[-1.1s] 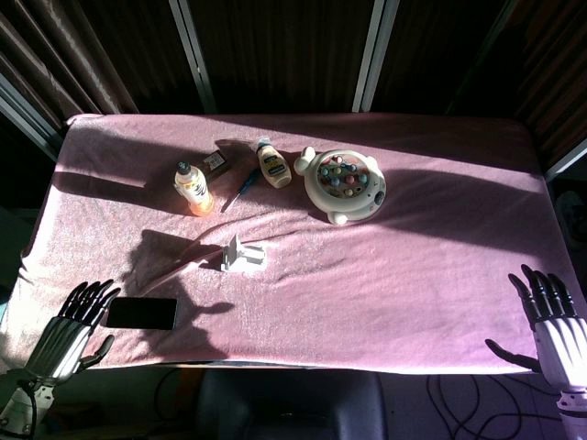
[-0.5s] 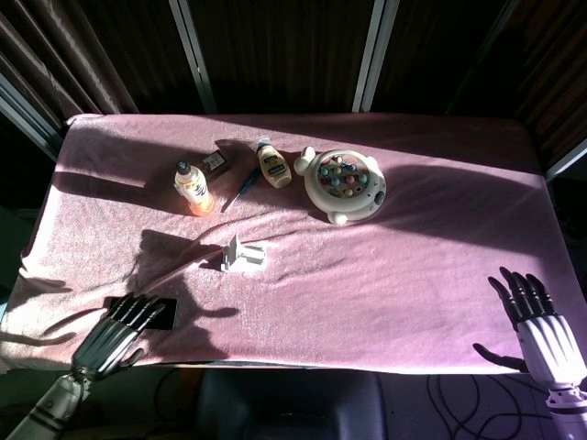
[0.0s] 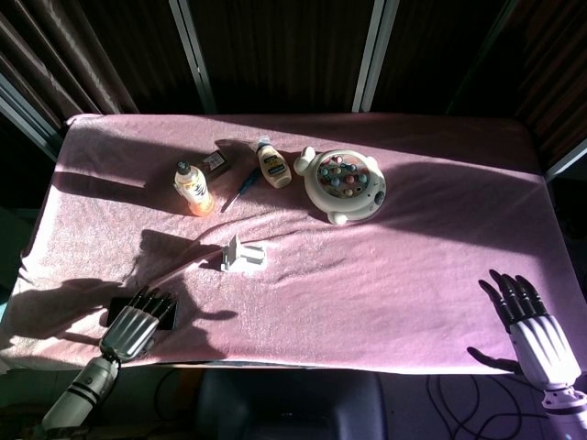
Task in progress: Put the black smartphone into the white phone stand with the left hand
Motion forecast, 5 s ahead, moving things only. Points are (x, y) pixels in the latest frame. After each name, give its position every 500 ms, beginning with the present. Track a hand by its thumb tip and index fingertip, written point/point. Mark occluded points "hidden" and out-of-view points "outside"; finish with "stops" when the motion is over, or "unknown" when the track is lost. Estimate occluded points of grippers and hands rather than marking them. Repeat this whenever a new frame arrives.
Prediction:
black smartphone: (141, 313) (141, 313) (143, 311) (149, 299) (168, 273) (195, 252) (216, 239) (224, 238) (229, 240) (234, 242) (238, 243)
left robot hand: (152, 341)/(176, 301) (150, 333)/(169, 294) (151, 328)/(167, 294) (157, 317)/(169, 283) (176, 291)/(180, 254) (204, 267)/(200, 232) (223, 250)/(217, 220) (229, 250)/(223, 219) (234, 252)/(227, 221) (238, 253)/(232, 224) (238, 255)/(235, 225)
right robot hand: (468, 348)/(480, 280) (471, 346)/(486, 279) (473, 346)/(490, 279) (474, 346)/(489, 279) (472, 348)/(487, 280) (470, 350)/(482, 281) (469, 351)/(480, 282) (471, 350)/(483, 281) (474, 349)/(489, 279) (477, 347)/(493, 278) (480, 343)/(498, 274)

